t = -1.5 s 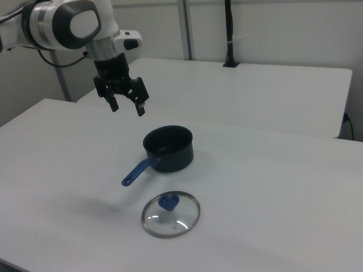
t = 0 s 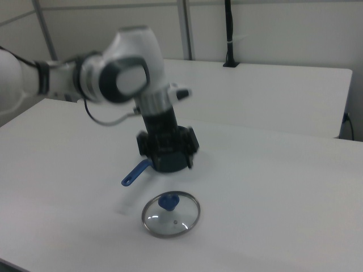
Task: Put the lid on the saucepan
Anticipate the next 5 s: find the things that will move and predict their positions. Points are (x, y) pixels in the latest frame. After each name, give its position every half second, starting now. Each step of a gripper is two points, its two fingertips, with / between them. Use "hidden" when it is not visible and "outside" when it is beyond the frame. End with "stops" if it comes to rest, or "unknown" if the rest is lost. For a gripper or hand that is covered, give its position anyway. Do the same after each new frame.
glass lid with blue knob: (171, 214) (171, 214) (169, 213) (170, 204) (179, 160) (176, 144) (170, 137) (166, 133) (164, 137) stops
gripper: (189, 164)/(159, 166) (190, 201)/(161, 201) (184, 203)/(156, 201) (179, 201)/(160, 200) (191, 153)/(170, 152) (179, 128)/(164, 124) (175, 128)/(163, 123) (173, 127)/(162, 121) (171, 130)/(159, 124) (173, 121)/(156, 113) (156, 98)/(139, 89)

